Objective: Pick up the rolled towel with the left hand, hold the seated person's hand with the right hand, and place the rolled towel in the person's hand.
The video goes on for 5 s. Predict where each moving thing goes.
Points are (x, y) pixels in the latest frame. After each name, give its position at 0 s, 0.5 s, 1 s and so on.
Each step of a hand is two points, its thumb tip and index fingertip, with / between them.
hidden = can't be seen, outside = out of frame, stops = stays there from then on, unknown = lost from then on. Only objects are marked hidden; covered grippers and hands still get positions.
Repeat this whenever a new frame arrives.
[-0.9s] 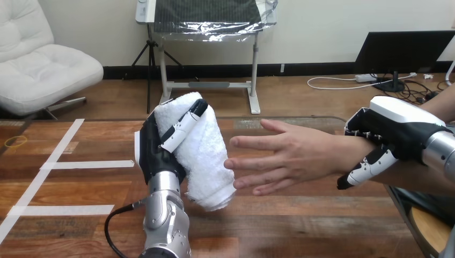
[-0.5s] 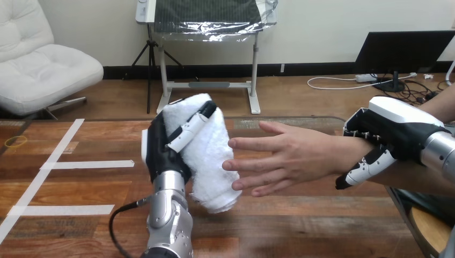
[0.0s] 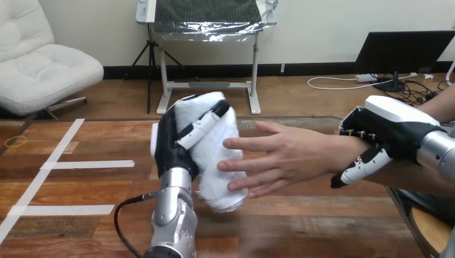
white rolled towel: (213, 150) (222, 145) (229, 140) (230, 136) (231, 136) (232, 135) (235, 133) (247, 125) (259, 120) (270, 115) (277, 114)
left robot hand: (226, 103)/(205, 97) (240, 100)/(220, 90) (250, 96)/(228, 83) (252, 91)/(229, 76) (252, 90)/(230, 77) (252, 89)/(231, 77) (255, 87)/(235, 74) (269, 79)/(249, 61) (269, 54)/(257, 41) (264, 34)/(267, 28) (261, 29)/(277, 24)
right robot hand: (333, 184)/(341, 134) (327, 183)/(335, 133) (322, 182)/(330, 130) (321, 179)/(328, 128) (321, 178)/(328, 128) (321, 178)/(328, 128) (321, 177)/(328, 128) (322, 177)/(331, 128) (313, 173)/(322, 129) (310, 170)/(316, 126) (315, 165)/(315, 121)
human hand: (255, 125)/(223, 143) (246, 130)/(215, 143) (245, 133)/(210, 145) (246, 132)/(212, 138) (246, 131)/(214, 138) (247, 131)/(216, 137) (249, 130)/(220, 135) (258, 126)/(231, 128) (269, 124)/(243, 121) (280, 122)/(253, 117) (287, 123)/(260, 119)

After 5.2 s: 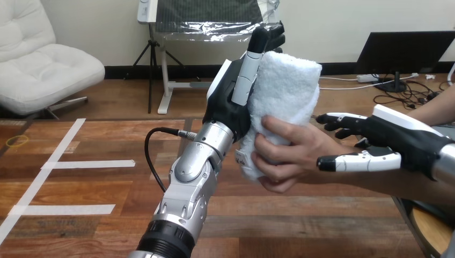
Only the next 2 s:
white rolled towel: (279, 114) (279, 114) (282, 115) (284, 120) (284, 122)
left robot hand: (262, 29)/(280, 25) (256, 32)/(278, 27) (243, 48)/(264, 42) (227, 68)/(242, 56) (209, 74)/(222, 56)
right robot hand: (317, 163)/(315, 119) (322, 154)/(318, 113) (336, 134)/(328, 100) (349, 123)/(343, 88) (355, 118)/(346, 79)
human hand: (289, 125)/(262, 120) (289, 125)/(263, 120) (291, 127)/(264, 123) (292, 131)/(267, 128) (293, 133)/(267, 130)

